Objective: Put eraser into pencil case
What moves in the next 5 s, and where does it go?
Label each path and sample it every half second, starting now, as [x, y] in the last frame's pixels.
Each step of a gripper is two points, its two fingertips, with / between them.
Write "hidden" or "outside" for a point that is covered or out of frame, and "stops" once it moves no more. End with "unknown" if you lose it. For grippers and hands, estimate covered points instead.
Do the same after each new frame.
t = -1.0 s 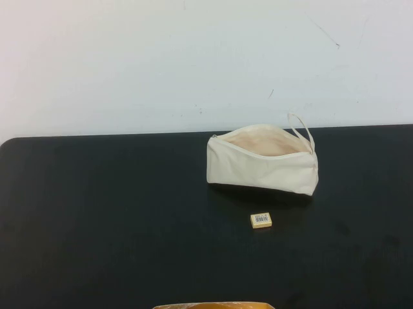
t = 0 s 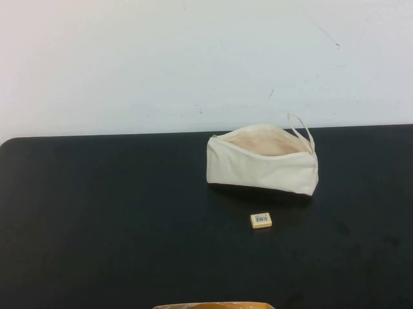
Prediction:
robot's right gripper: outside outside outside outside outside [317, 193]/[317, 193] [276, 218]/[276, 218] [246, 223]/[272, 214] [242, 221]/[262, 215] [246, 221]/[268, 215] [257, 219]/[263, 217]

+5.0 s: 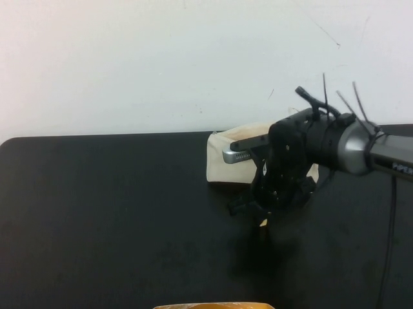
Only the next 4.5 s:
cream fabric pencil case: [263, 157] [262, 159] [262, 159] [264, 151] [270, 138] stops
robot's right gripper: [257, 219]/[263, 217] [260, 126]/[266, 122] [263, 134]/[273, 129] [290, 110]/[300, 107] [407, 116]/[407, 116] outside outside outside outside outside

